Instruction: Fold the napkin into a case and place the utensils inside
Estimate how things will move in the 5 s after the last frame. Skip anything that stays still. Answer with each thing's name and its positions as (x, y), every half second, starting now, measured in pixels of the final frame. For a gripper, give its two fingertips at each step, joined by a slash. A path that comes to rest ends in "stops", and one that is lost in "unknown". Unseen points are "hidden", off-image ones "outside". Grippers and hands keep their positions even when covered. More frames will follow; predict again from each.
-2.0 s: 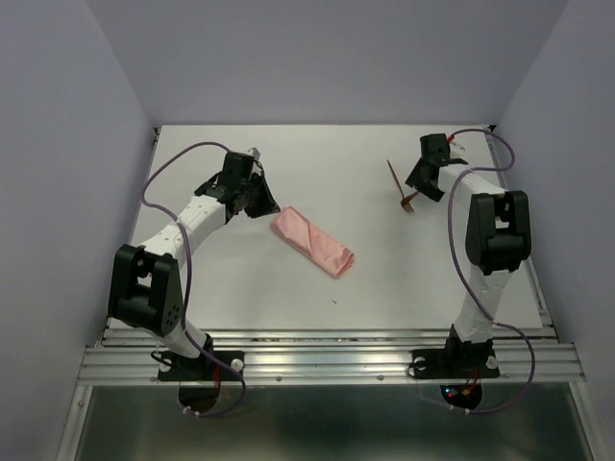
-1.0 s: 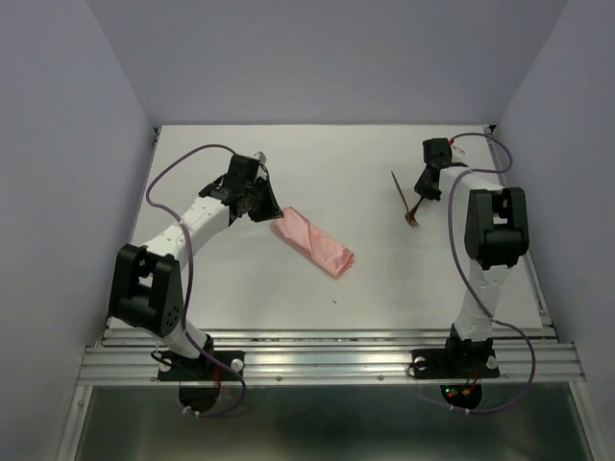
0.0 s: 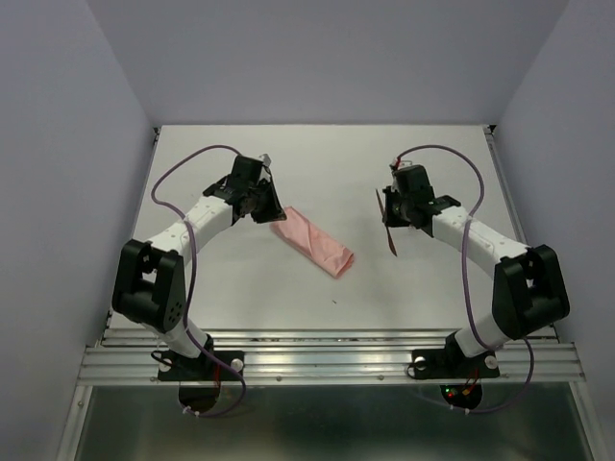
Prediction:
copper knife: (386, 223) (372, 246) (351, 253) (344, 251) (339, 250) (333, 247) (327, 241) stops
robot's left gripper: (286, 217)/(286, 217) (296, 235)/(296, 235) (291, 218)/(291, 218) (281, 210)/(281, 210) (282, 215)/(282, 215) (284, 216)/(284, 216) stops
robot's right gripper: (387, 218)/(387, 218) (370, 242)/(370, 242) (348, 250)/(348, 250) (341, 247)/(341, 247) (339, 250)/(339, 250) (328, 244)/(328, 244) (321, 237)/(321, 237) (318, 234)/(318, 234) (317, 236)/(319, 233) (315, 232)/(326, 220) (357, 198)/(385, 190)

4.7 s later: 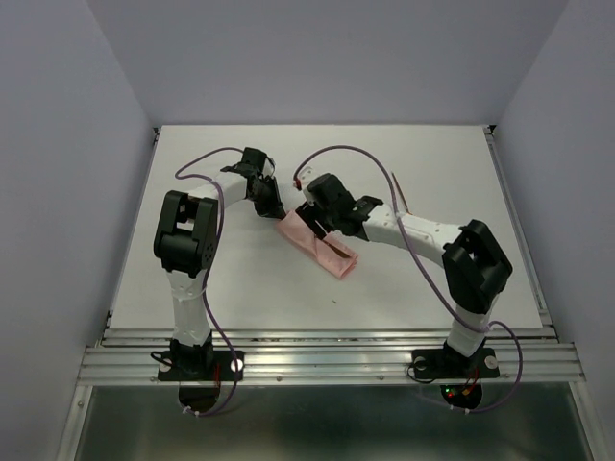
copper fork: (404, 200) (404, 200) (404, 200) (401, 200) (382, 203) (363, 219) (352, 247) (351, 260) (346, 260) (329, 253) (320, 249)
robot's right gripper: (319, 223)/(338, 207) (384, 191)/(413, 190) (405, 208)/(421, 209) (409, 206)/(409, 206) (383, 203)/(383, 203) (364, 229)/(364, 229) (356, 255)/(356, 255) (360, 267)/(360, 267) (351, 266)/(351, 266) (333, 259)/(333, 259) (325, 258)/(325, 258)

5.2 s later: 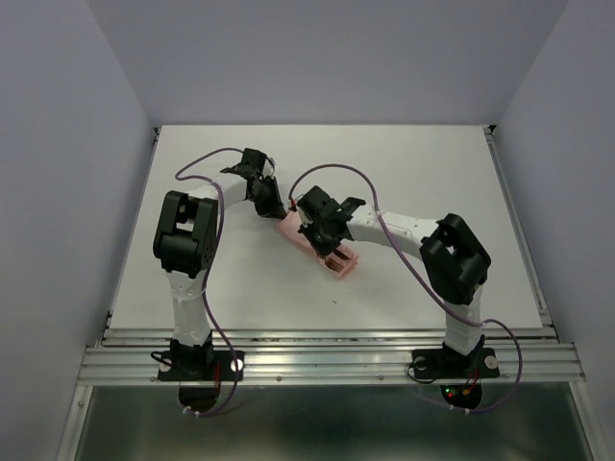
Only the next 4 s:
robot's left gripper: (287, 217)/(287, 217) (287, 217)/(287, 217) (287, 217)/(287, 217) (287, 217)/(287, 217) (287, 217)/(287, 217) (287, 217)/(287, 217) (284, 209)/(284, 209) (267, 193)/(275, 192) (251, 209)/(273, 203)
robot's right gripper: (320, 254)/(320, 254) (320, 253)/(320, 253) (320, 251)/(320, 251) (318, 249)/(318, 249) (316, 249)/(320, 245) (325, 239)/(334, 230) (381, 210)/(412, 208) (421, 202)/(450, 218) (429, 204)/(456, 224)

